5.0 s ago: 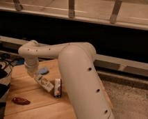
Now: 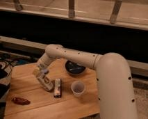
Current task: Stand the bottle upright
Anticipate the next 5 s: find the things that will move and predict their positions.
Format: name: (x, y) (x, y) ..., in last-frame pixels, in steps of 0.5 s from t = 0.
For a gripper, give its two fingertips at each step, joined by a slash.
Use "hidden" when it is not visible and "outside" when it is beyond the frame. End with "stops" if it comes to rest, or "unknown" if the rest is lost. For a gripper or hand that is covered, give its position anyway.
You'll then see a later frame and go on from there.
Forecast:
small white labeled bottle: (45, 81) (44, 81) (42, 81) (41, 81) (39, 81) (38, 80) (36, 80) (35, 80) (34, 80) (32, 80) (31, 79)
robot's right gripper: (34, 73)/(35, 72) (31, 73)/(31, 72) (23, 72)/(23, 71) (22, 71)/(22, 70) (22, 71)/(22, 70) (22, 72)/(22, 71) (22, 72)/(22, 72) (22, 73)/(22, 72) stops

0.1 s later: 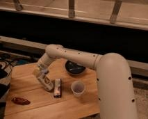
small white labeled bottle: (45, 81) (43, 81) (42, 81) (40, 81) (39, 81) (38, 80) (36, 80) (35, 80) (33, 80) (32, 80) (31, 79)
robot's right gripper: (34, 73)/(35, 72) (28, 73)/(28, 72) (22, 72)/(23, 71) (22, 71)/(22, 70) (22, 71)/(22, 70) (22, 72)/(22, 71) (22, 72)/(22, 71) (22, 73)/(22, 72) stops

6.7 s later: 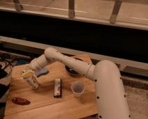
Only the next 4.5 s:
robot's right gripper: (22, 75)/(22, 74) (22, 75)/(22, 74) (22, 79)/(22, 71) (24, 82)/(23, 68) (23, 79)/(22, 73) (23, 76)/(23, 76) (23, 77)/(23, 76) stops

